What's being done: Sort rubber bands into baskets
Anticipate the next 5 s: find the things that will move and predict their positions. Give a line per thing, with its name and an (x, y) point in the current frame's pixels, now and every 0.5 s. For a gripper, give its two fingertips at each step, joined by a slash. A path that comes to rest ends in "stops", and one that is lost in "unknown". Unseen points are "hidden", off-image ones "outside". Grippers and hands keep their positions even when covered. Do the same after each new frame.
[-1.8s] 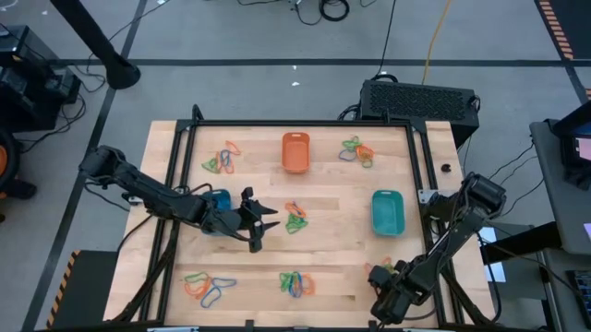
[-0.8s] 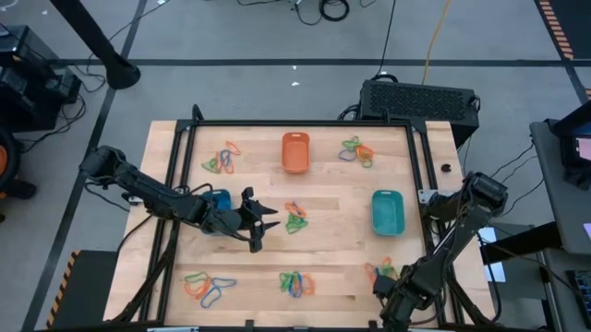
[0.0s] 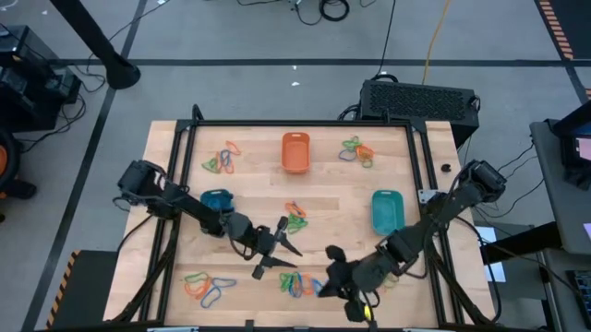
blue rubber band: (317, 287) (311, 279) (304, 271) (299, 260) hidden hidden hidden hidden hidden hidden hidden
robot's left gripper: (303, 258)/(297, 269) (310, 264)/(304, 274) (308, 265)/(308, 266) (308, 256)/(308, 257) (271, 218)/(271, 218) (221, 207)/(221, 207) (214, 218)/(215, 219) (204, 212)/(207, 215) (206, 215)/(211, 221) (242, 250)/(242, 258) (232, 282)/(231, 291)
robot's right gripper: (318, 295)/(318, 295) (303, 271)/(303, 271) (303, 271)/(303, 271) (314, 266)/(313, 261) (318, 243)/(318, 237) stops

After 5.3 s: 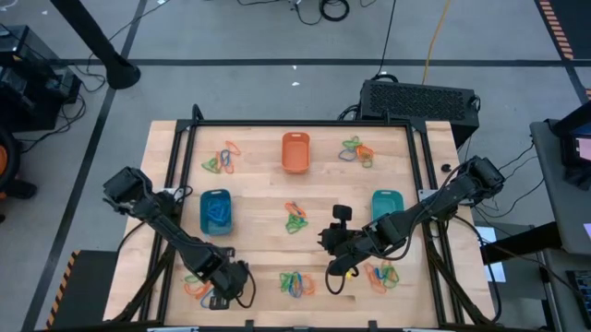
robot's left gripper: (233, 281)/(232, 289) (234, 282)/(233, 288) (232, 276)/(232, 276) (236, 230)/(236, 230) (224, 210)/(225, 211) (220, 217)/(220, 217) (218, 217)/(220, 220) (223, 224)/(225, 228) (266, 255)/(266, 261) (291, 292)/(289, 297) (293, 294)/(291, 299)

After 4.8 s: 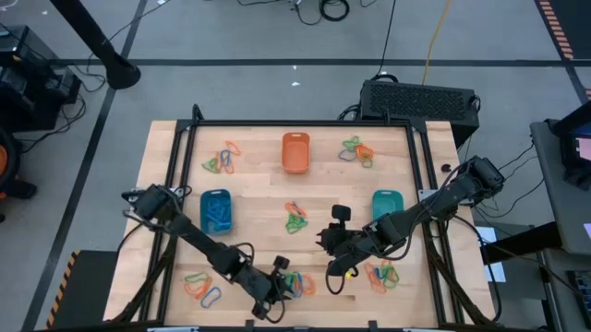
blue rubber band: (295, 283) (295, 283) (295, 283) (295, 284) (293, 284) (289, 282) (271, 267) (238, 240) (222, 226) hidden hidden
robot's left gripper: (294, 294)/(291, 299) (292, 289)/(290, 294) (292, 288)/(290, 294) (294, 291)/(292, 296) (294, 292)/(294, 293) (295, 280)/(295, 280) (276, 246)/(276, 246) (229, 210)/(229, 210) (215, 208)/(215, 208) (226, 210)/(226, 211) (223, 206)/(223, 206)

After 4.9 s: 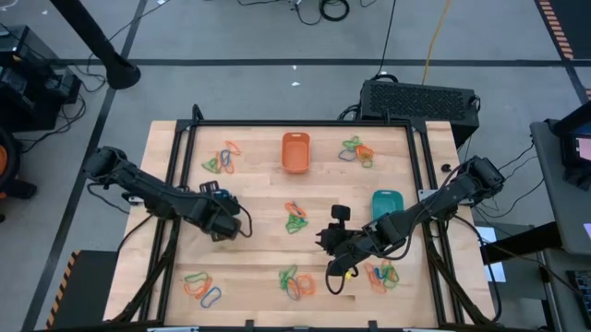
robot's left gripper: (223, 207)/(223, 207) (222, 204)/(222, 204) (221, 203)/(222, 207) (233, 201)/(234, 206) (240, 174)/(242, 178) (229, 156)/(232, 159) (226, 161)/(230, 163) stops

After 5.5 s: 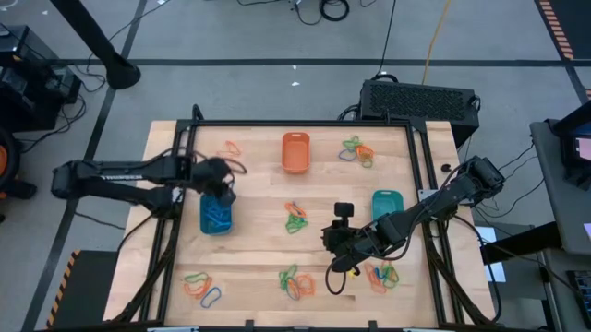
robot's left gripper: (232, 193)/(232, 193) (220, 212)/(220, 212) (219, 206)/(219, 206) (215, 204)/(215, 205) (213, 211)/(214, 213) (217, 209)/(218, 210) (216, 205)/(219, 210) (225, 192)/(230, 199) (269, 188)/(270, 197) (271, 193)/(271, 203) (271, 193)/(271, 203)
robot's right gripper: (322, 235)/(322, 230) (320, 236)/(320, 231) (320, 236)/(320, 231) (320, 236)/(321, 231) (320, 236)/(320, 231) (320, 236)/(320, 231) (320, 236)/(320, 231) (320, 231)/(320, 225) (339, 183)/(341, 178) (337, 156)/(340, 153) (339, 160)/(342, 157)

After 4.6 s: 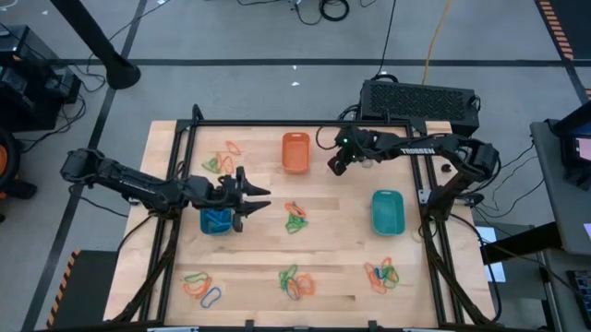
robot's left gripper: (271, 193)/(271, 203) (271, 193)/(271, 203) (271, 193)/(271, 203) (271, 196)/(271, 205) (275, 208)/(273, 218) (286, 221)/(283, 232) (305, 231)/(301, 242) (307, 236)/(302, 246) (307, 236)/(303, 246) (305, 240)/(304, 242) (305, 240)/(305, 241)
robot's right gripper: (337, 155)/(340, 152) (338, 161)/(341, 158) (341, 159)/(341, 158) (329, 160)/(329, 160) (304, 211)/(304, 211) (305, 244)/(305, 244) (305, 245)/(305, 245) (305, 245)/(305, 245) (303, 241)/(303, 241) (303, 240)/(303, 240) (303, 240)/(301, 234)

